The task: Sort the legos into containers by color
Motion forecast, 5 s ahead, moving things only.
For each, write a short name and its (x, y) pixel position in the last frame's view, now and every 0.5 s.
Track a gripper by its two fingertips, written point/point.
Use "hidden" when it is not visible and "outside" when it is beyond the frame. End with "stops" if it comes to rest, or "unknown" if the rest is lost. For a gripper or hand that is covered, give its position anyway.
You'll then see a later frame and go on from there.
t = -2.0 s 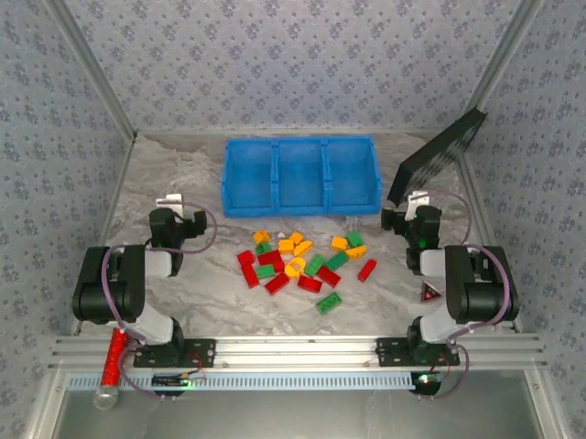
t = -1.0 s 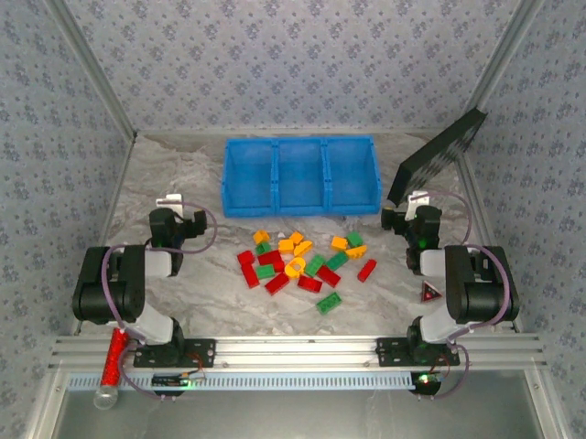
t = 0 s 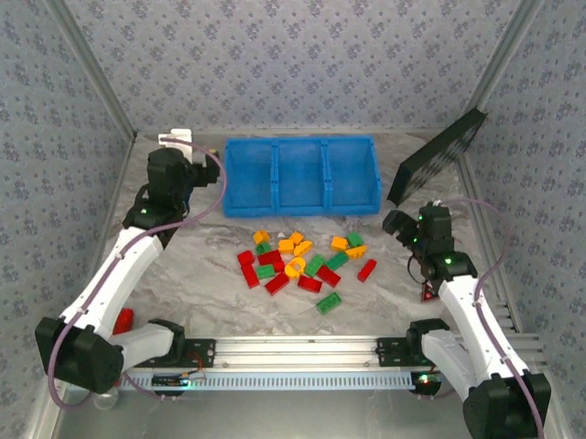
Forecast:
long red brick: (366, 270) (366, 270) (367, 269) (368, 269) hidden hidden hidden hidden (349, 195) stops
robot's left gripper: (171, 153)/(209, 153) (188, 172)/(225, 178) (186, 172)/(224, 178) (186, 174)/(224, 180) (183, 175)/(221, 181) (189, 187)/(226, 192) (214, 213)/(247, 217) (233, 227)/(263, 228) (247, 230)/(271, 230) (251, 232)/(263, 231) (246, 234)/(269, 233)
robot's right gripper: (393, 218)/(419, 235) (365, 266)/(387, 282) (360, 268)/(375, 277) (365, 271)/(374, 274) (355, 190)/(365, 190) (350, 198)/(358, 197) (344, 198)/(357, 196) (344, 188)/(358, 186) (351, 210)/(371, 207) (355, 218)/(375, 216) (350, 218)/(370, 216)

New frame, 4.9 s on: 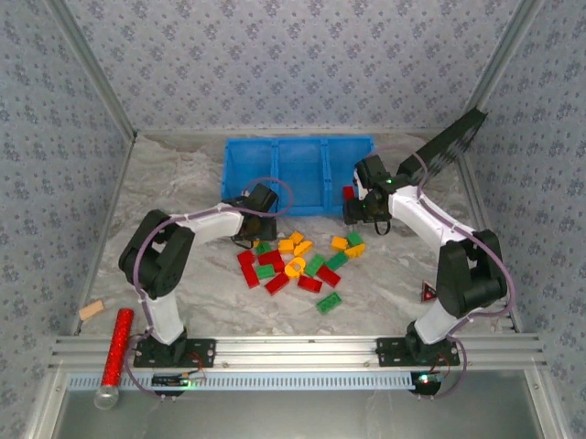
small yellow brick: (259, 240) (258, 241) hidden hidden hidden hidden hidden hidden hidden (255, 196) (255, 196)
robot's left gripper: (247, 234)/(268, 233) (249, 235)/(271, 236) (254, 237)/(269, 240) (252, 230)/(261, 232) (241, 187)/(251, 188) (249, 187)/(258, 188) (249, 194)/(262, 196) (242, 179)/(264, 182) (222, 187)/(249, 189) (213, 242)/(239, 238) (223, 253)/(248, 247)
robot's right gripper: (351, 217)/(371, 215) (351, 222)/(371, 220) (351, 222)/(371, 220) (350, 225)/(371, 223) (348, 234)/(368, 231) (346, 234)/(366, 232) (346, 238)/(364, 236) (353, 238)/(361, 237) (323, 181)/(331, 179) (299, 187)/(307, 184) (295, 196)/(306, 192)

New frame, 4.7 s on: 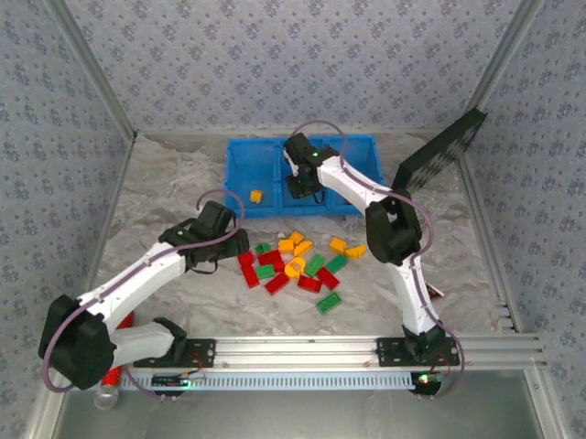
square red brick: (245, 258) (245, 258) (245, 258) (245, 258) (245, 258) (237, 266) stops
small red brick: (278, 266) (278, 266) (278, 266) (278, 266) (278, 267) (282, 277) stops
oblong yellow brick: (303, 248) (303, 248) (303, 248) (304, 248) (305, 248) (316, 249) stops
robot's left gripper: (216, 248)/(242, 243) (226, 254)/(250, 248) (244, 245)/(269, 243) (257, 244)/(279, 244) (263, 244)/(282, 244) (253, 255)/(274, 254) (254, 253)/(274, 253) (257, 252)/(270, 253) (265, 240)/(275, 241) (259, 235)/(280, 237) (265, 233)/(282, 234)
robot's right gripper: (298, 192)/(306, 189) (293, 196)/(307, 191) (299, 198)/(314, 193) (313, 220)/(329, 215) (322, 219)/(339, 214) (324, 220)/(341, 216) (327, 222)/(343, 218) (338, 233)/(355, 229) (342, 242)/(359, 239) stops

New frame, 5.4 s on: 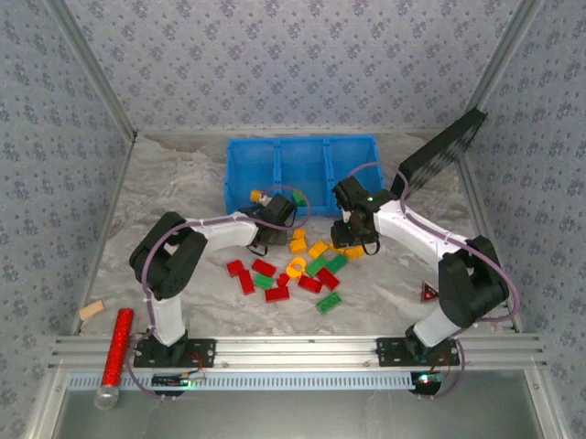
long red brick: (328, 278) (328, 278) (328, 278) hidden hidden hidden hidden hidden hidden hidden (340, 188)
robot's left gripper: (266, 234)/(277, 234) (269, 215)/(279, 216) (293, 186)/(303, 188) (298, 191)/(307, 193) (295, 190)/(313, 194) (284, 177)/(305, 184) (269, 223)/(291, 235) (301, 271)/(319, 289) (326, 293)/(344, 314) (324, 295)/(340, 316) (322, 293)/(336, 312)
robot's right gripper: (340, 242)/(357, 239) (346, 250)/(364, 249) (324, 277)/(344, 277) (323, 281)/(342, 275) (325, 284)/(340, 277) (328, 282)/(336, 278) (344, 220)/(353, 218) (344, 185)/(353, 184) (340, 184)/(350, 183) (339, 187)/(354, 185) (339, 179)/(356, 178)

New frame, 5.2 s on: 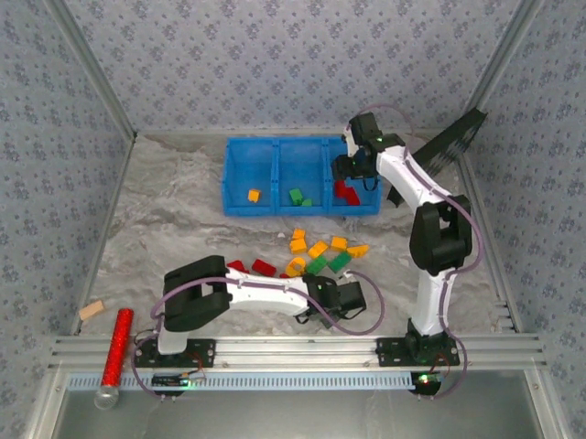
robot's left gripper: (323, 296)/(334, 310) (326, 301)/(332, 307) (307, 214)/(314, 218) (302, 181)/(309, 184) (303, 182)/(310, 185) (299, 186)/(313, 191) (290, 185)/(307, 191) (264, 180)/(283, 186) (256, 181)/(276, 187) stops
robot's right gripper: (339, 174)/(357, 172) (354, 194)/(373, 193) (365, 242)/(386, 242) (333, 267)/(351, 270) (307, 273)/(324, 279) (291, 273)/(311, 279) (278, 286)/(300, 289) (261, 295)/(286, 294) (271, 301)/(296, 293) (277, 303)/(298, 293) (289, 301)/(299, 296)

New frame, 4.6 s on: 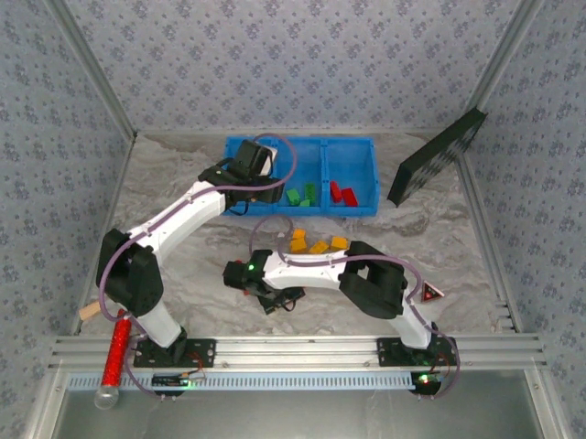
robot's left gripper: (256, 183)/(276, 188) (257, 183)/(278, 189) (252, 182)/(273, 187) (262, 233)/(282, 246) (259, 270)/(279, 283) (254, 277)/(274, 290) (253, 276)/(273, 288) (255, 273)/(274, 284) (260, 275)/(275, 285) (261, 278)/(274, 284) (256, 231)/(270, 236)
robot's right gripper: (279, 303)/(298, 294) (294, 300)/(302, 296) (315, 240)/(324, 238) (342, 186)/(350, 185) (336, 181)/(347, 179) (335, 175)/(348, 173) (335, 167)/(349, 164) (334, 164)/(349, 162) (335, 165)/(350, 163) (340, 166)/(357, 164) (328, 225)/(354, 224)

